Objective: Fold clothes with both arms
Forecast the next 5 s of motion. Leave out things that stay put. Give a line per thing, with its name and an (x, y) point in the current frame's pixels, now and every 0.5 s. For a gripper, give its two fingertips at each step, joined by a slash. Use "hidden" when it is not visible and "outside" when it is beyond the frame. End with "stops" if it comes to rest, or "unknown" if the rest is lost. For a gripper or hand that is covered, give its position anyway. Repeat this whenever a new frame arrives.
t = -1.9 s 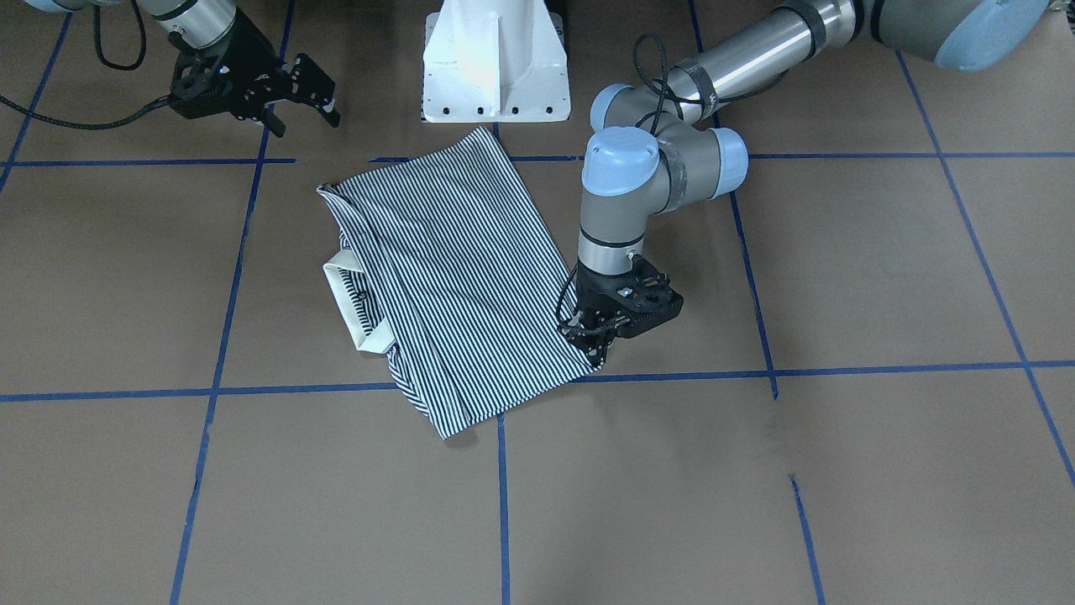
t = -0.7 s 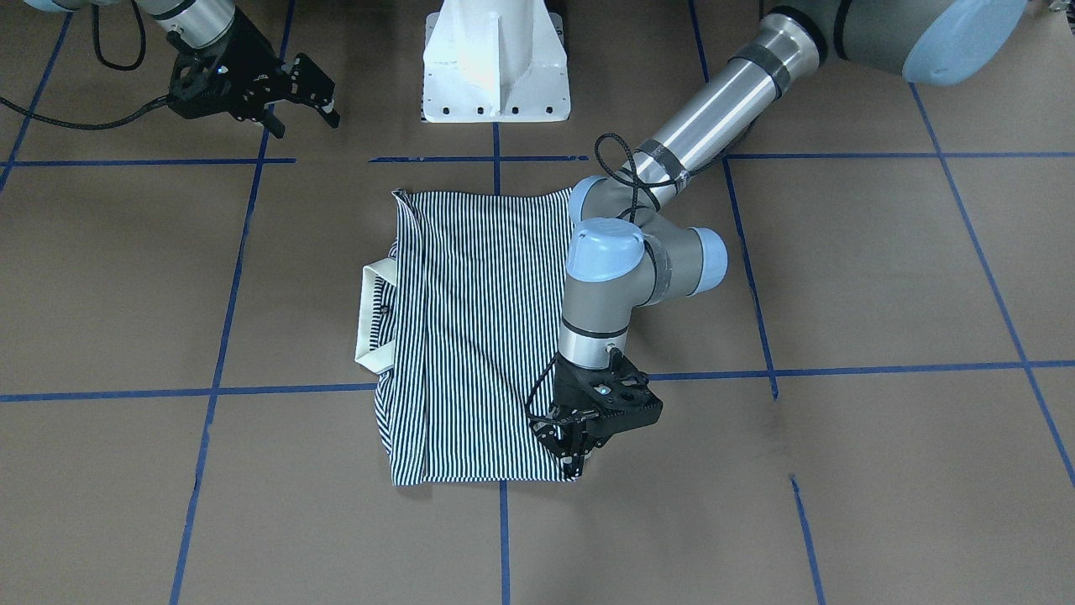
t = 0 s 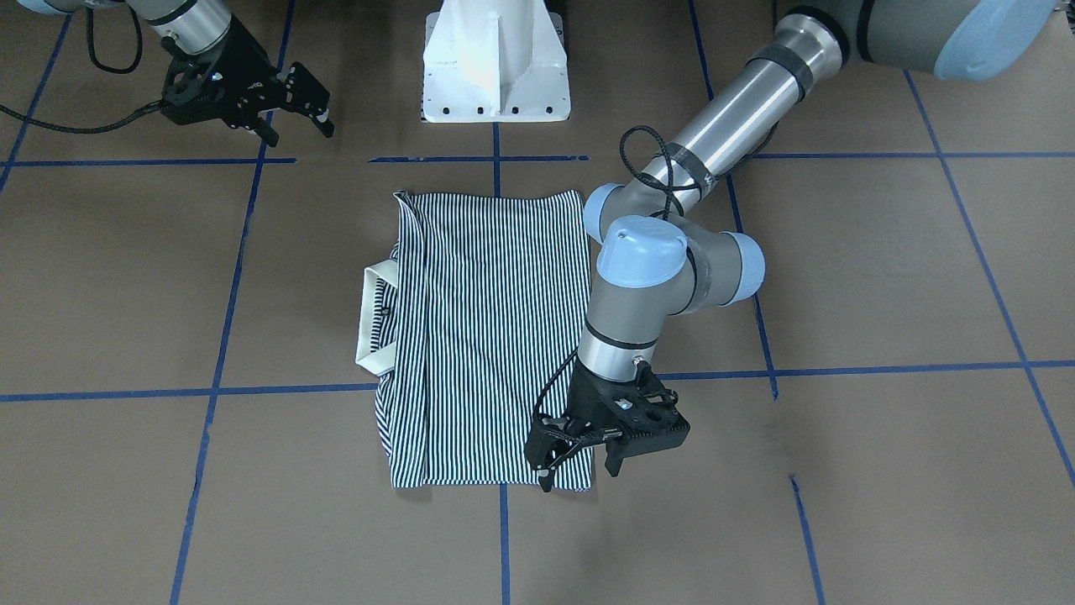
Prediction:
robot's left gripper: (602, 479)/(550, 490) (627, 417)/(566, 427) (650, 321)/(590, 327) (653, 297)/(594, 301) stops
robot's right gripper: (331, 133)/(280, 142) (343, 160)/(289, 168) (407, 184)/(348, 186) (434, 194)/(377, 197) (425, 208)/(369, 214) (422, 217)/(367, 223) (419, 221)/(365, 228) (407, 228)/(352, 235) (355, 227)/(296, 234) (389, 229)/(331, 238) (414, 219)/(359, 230)

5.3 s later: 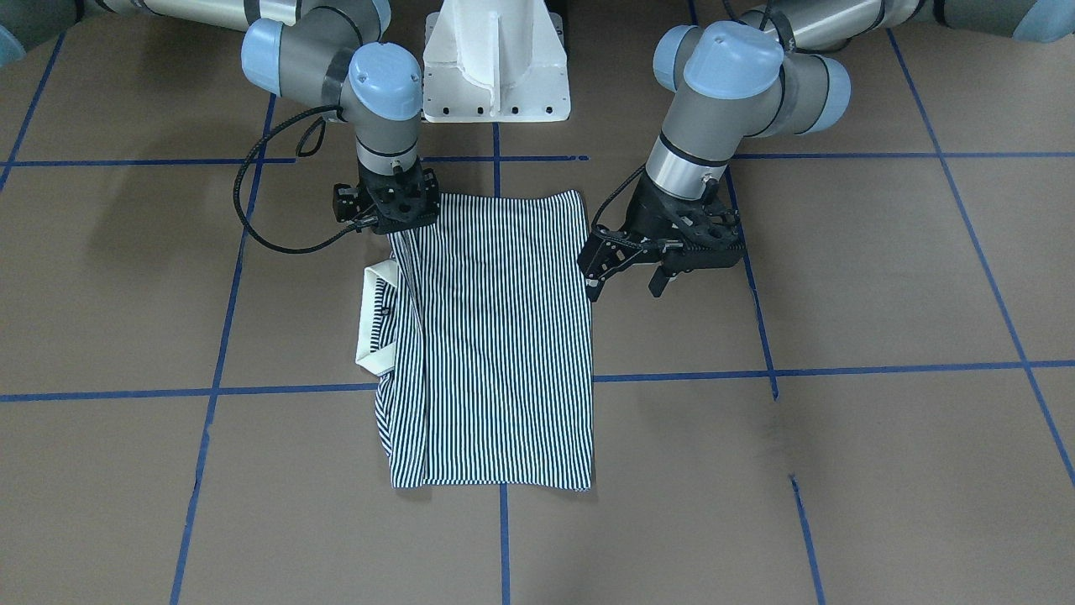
robot's left gripper: (650, 295)/(592, 299) (648, 294)/(589, 297) (646, 293)/(587, 296) (642, 293)/(584, 295) (641, 293)/(582, 295) (641, 293)/(582, 295) (640, 292)/(581, 294) (638, 290)/(579, 291) (634, 289)/(575, 289) (630, 287)/(570, 287) (629, 282)/(569, 281)
robot's right gripper: (415, 218)/(361, 229) (410, 221)/(356, 232) (400, 228)/(345, 238) (374, 234)/(318, 242) (372, 240)/(312, 249) (416, 269)/(357, 278) (413, 278)/(355, 287) (405, 281)/(347, 290) (364, 297)/(304, 307) (338, 304)/(273, 317) (412, 346)/(348, 361)

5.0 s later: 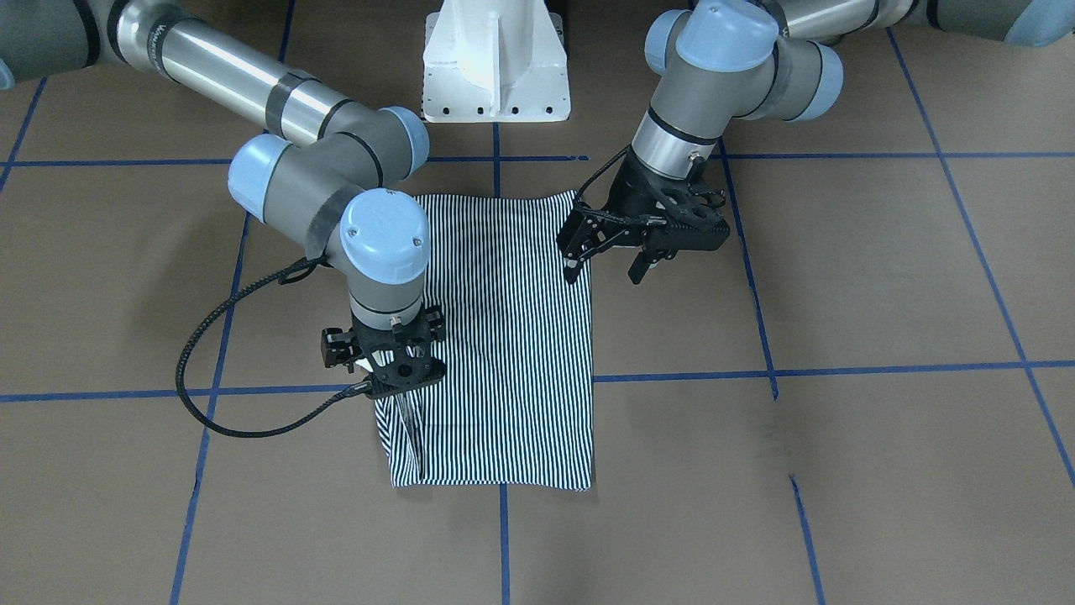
striped shirt with white collar: (485, 341) (485, 341) (485, 341) (483, 341) (474, 343) (453, 351) (438, 356) stops
robot's left gripper: (629, 282)/(569, 281) (630, 280)/(570, 279) (632, 280)/(572, 279) (631, 280)/(572, 279) (628, 279)/(568, 277) (623, 266)/(562, 262) (614, 246)/(557, 245) (584, 206)/(539, 220) (566, 218)/(526, 239) (563, 226)/(529, 245) (560, 226)/(529, 243)
robot's right gripper: (412, 346)/(348, 361) (428, 361)/(367, 377) (420, 360)/(360, 375) (410, 362)/(349, 376) (368, 378)/(306, 395) (335, 389)/(268, 411) (365, 365)/(297, 386) (361, 299)/(294, 312) (372, 279)/(305, 289) stops

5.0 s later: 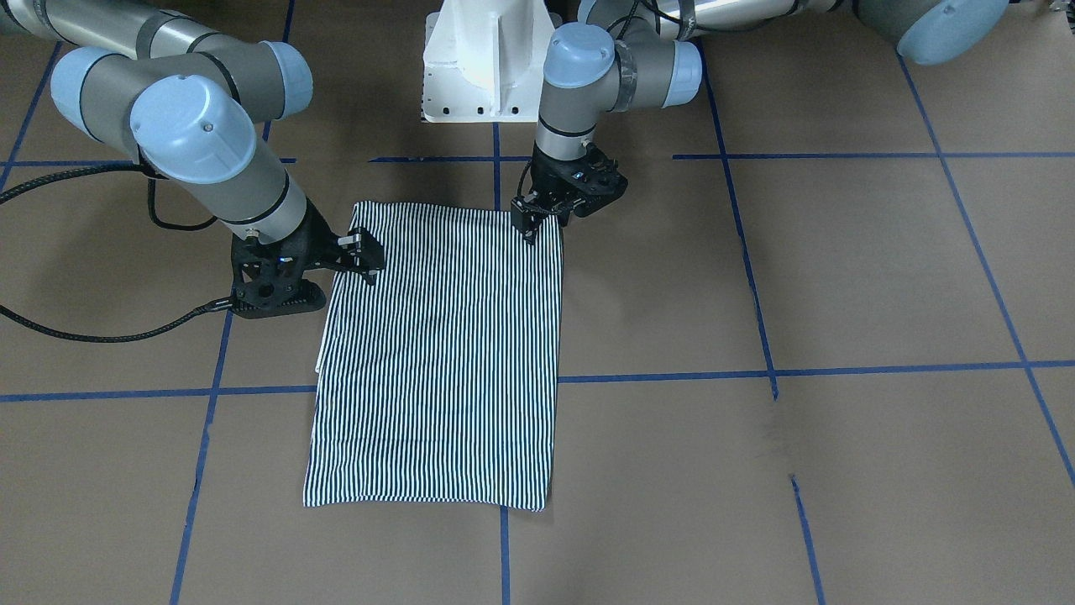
robot's left gripper: (560, 226)/(529, 243) (551, 232)/(538, 239) (548, 224)/(547, 224) (548, 212)/(544, 214) (558, 200)/(527, 214) (559, 197)/(524, 214) (549, 203)/(528, 213) (537, 206)/(537, 207) (538, 197)/(537, 197) stops
robot's right gripper: (372, 279)/(305, 289) (371, 279)/(305, 288) (372, 279)/(306, 288) (374, 278)/(308, 286) (375, 277)/(310, 285) (375, 277)/(309, 285) (374, 277)/(308, 285) (374, 277)/(308, 285) (393, 259)/(329, 259) (436, 221)/(383, 204) (428, 220)/(383, 198)

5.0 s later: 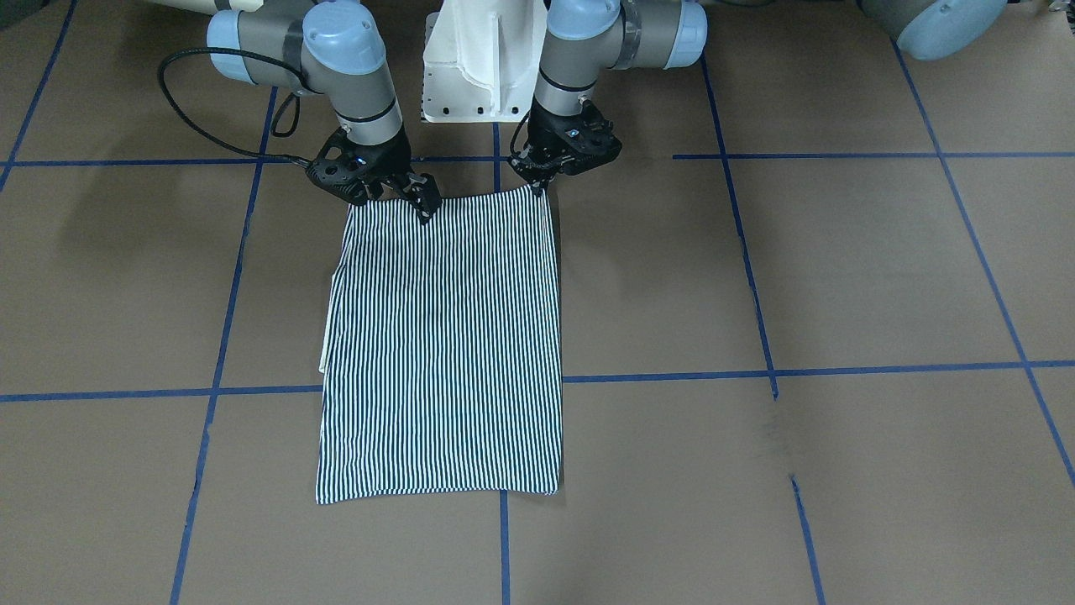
robot's right gripper: (428, 220)/(383, 198) (412, 227)/(369, 203) (411, 232)/(368, 207) (409, 230)/(370, 207) (407, 226)/(382, 212) (405, 219)/(393, 212) (403, 214)/(401, 213) (407, 218)/(393, 211) (421, 225)/(378, 203) (422, 230)/(381, 208) (407, 225)/(399, 220)

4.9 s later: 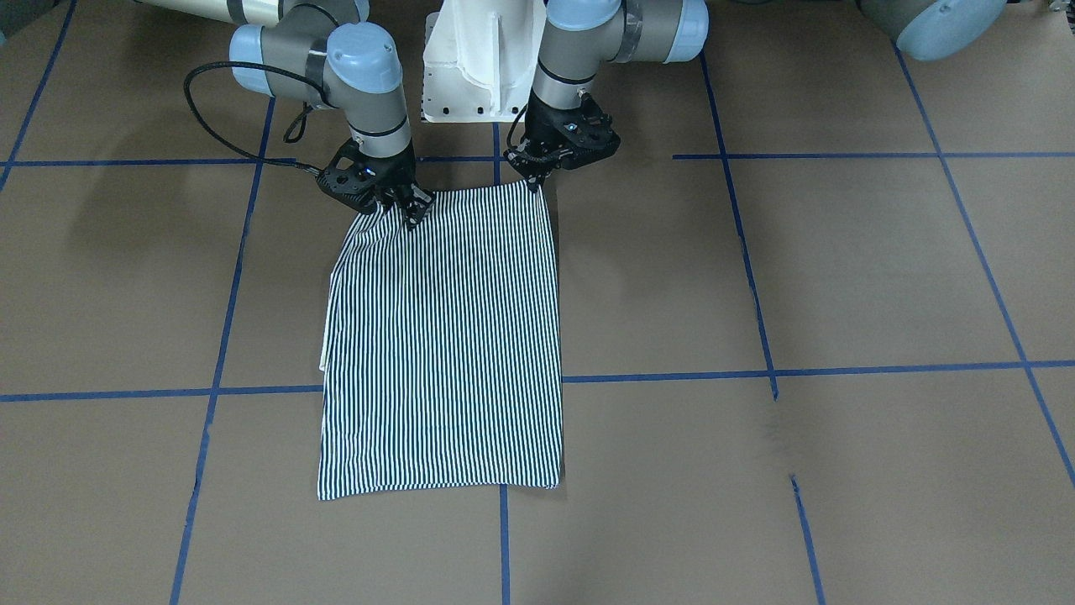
striped shirt with white collar: (443, 343) (443, 341) (448, 328) (466, 287) (479, 262) (479, 281) (478, 303) (476, 326) (475, 336) stops
robot's left gripper: (533, 191)/(532, 191) (533, 190)/(532, 191) (531, 184)/(531, 184) (535, 126)/(534, 127) (549, 103)/(548, 103) (561, 164)/(561, 164) (567, 213)/(566, 214) (641, 321)/(616, 334) (668, 327)/(621, 351) (628, 316)/(582, 339) (622, 317)/(574, 338)
robot's right gripper: (412, 227)/(393, 217) (405, 223)/(402, 221) (412, 215)/(410, 213) (423, 179)/(420, 178) (433, 152)/(430, 151) (440, 193)/(437, 192) (436, 240)/(433, 239) (421, 379)/(404, 376) (406, 426)/(343, 421) (402, 408)/(333, 408) (437, 327)/(368, 330)

